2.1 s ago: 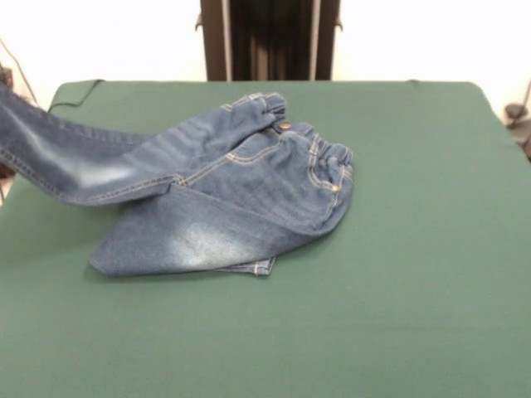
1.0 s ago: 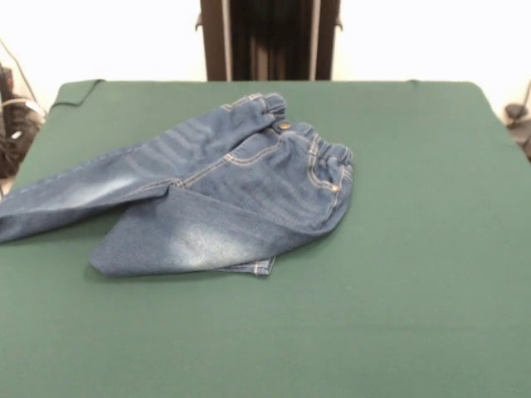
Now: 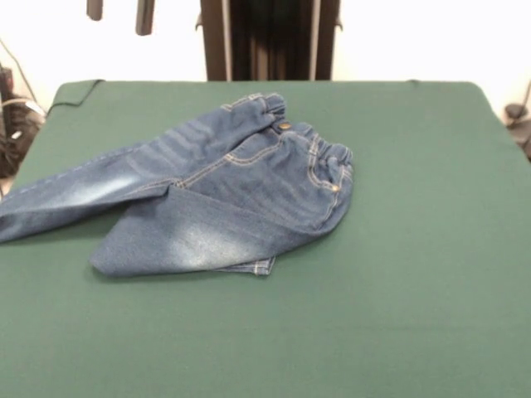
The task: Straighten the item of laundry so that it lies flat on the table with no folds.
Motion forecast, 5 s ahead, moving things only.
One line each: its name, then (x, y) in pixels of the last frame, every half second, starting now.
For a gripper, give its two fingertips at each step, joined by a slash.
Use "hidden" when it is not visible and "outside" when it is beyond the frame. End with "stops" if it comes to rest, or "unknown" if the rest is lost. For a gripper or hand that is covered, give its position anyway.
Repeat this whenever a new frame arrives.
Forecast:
red and black gripper: (95, 18)/(144, 33) (134, 64)/(173, 81) (157, 82)/(193, 102) (163, 96)/(199, 118) (150, 113)/(185, 135) (128, 118)/(156, 139) (173, 94)/(185, 113) (253, 80)/(255, 95) (246, 83)/(245, 102) (247, 112)/(246, 132) (243, 144)/(240, 164)

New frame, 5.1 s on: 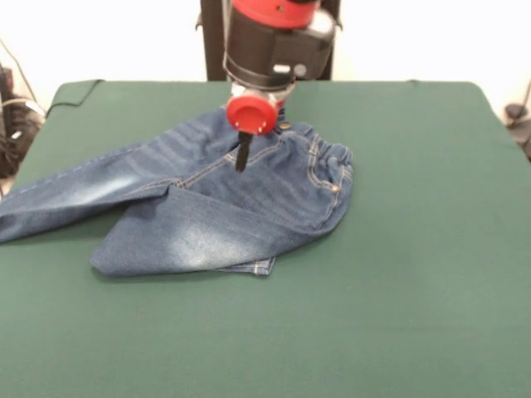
red and black gripper: (241, 150)/(239, 170) (225, 169)/(221, 190) (206, 178)/(201, 197) (198, 174)/(191, 190) (182, 158)/(166, 168) (148, 160)/(121, 168) (155, 186)/(128, 199) (203, 196)/(182, 213) (243, 186)/(229, 205) (279, 177)/(269, 199) (294, 175)/(288, 197)

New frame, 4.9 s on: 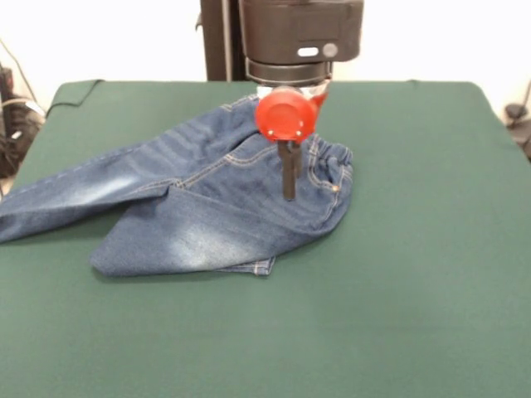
red and black gripper: (295, 176)/(289, 198) (288, 171)/(284, 193) (269, 166)/(266, 188) (244, 164)/(242, 188) (217, 165)/(215, 190) (189, 153)/(185, 177) (161, 154)/(161, 173) (116, 142)/(95, 151) (100, 142)/(75, 150) (167, 158)/(149, 166) (202, 163)/(188, 172)

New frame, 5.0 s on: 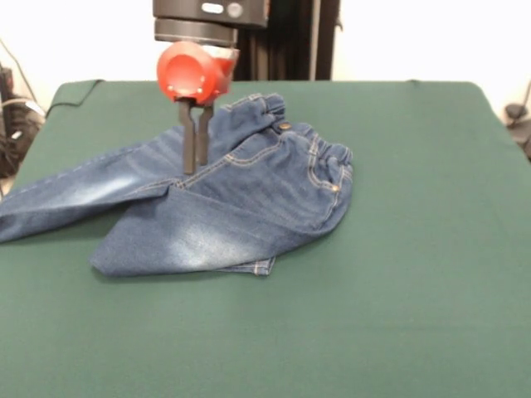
red and black gripper: (202, 163)/(188, 172) (240, 176)/(232, 184) (249, 186)/(243, 195) (232, 190)/(226, 200) (213, 192)/(205, 206) (205, 192)/(195, 208) (194, 187)/(183, 203) (184, 184)/(172, 201) (180, 183)/(168, 200) (180, 179)/(170, 196) (179, 173)/(171, 190)

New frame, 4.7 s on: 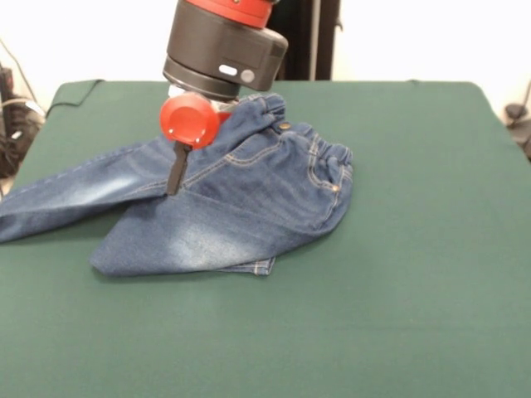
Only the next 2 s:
red and black gripper: (179, 176)/(171, 193) (179, 171)/(172, 188) (183, 169)/(171, 184) (193, 175)/(177, 190) (203, 182)/(185, 197)

